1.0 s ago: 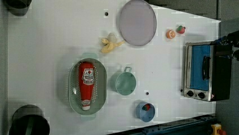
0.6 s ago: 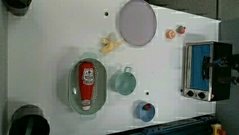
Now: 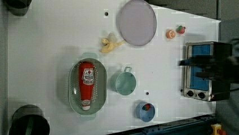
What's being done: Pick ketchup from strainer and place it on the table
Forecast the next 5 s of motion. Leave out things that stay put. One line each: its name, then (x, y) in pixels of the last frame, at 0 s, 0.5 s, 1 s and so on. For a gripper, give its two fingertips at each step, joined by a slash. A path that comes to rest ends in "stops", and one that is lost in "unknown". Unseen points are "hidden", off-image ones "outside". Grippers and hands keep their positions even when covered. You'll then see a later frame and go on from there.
red ketchup bottle: (86, 84) (86, 84) (86, 84) (86, 84) (86, 84) (86, 85) (91, 95) (117, 81) (145, 65) (174, 55) (182, 61)
green oval strainer: (88, 87) (88, 87) (88, 87) (88, 87) (88, 87) (89, 88) (88, 94) stops
black robot gripper: (179, 63)/(195, 75) (121, 86)/(127, 87) (92, 91)/(93, 95) (84, 86)/(86, 87) (80, 80)/(81, 80) (79, 80)/(80, 80) (84, 87)/(84, 88) (111, 73)/(112, 74) (140, 57)/(143, 58) (170, 47)/(175, 50) (180, 53)/(188, 57)

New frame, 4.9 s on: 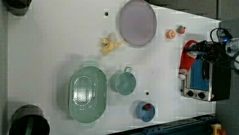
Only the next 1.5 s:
red ketchup bottle: (188, 58) (164, 69) (151, 72) (149, 72)
black robot gripper: (186, 50)/(194, 54) (161, 62)/(167, 65) (152, 64)/(161, 70) (180, 51)/(192, 63)

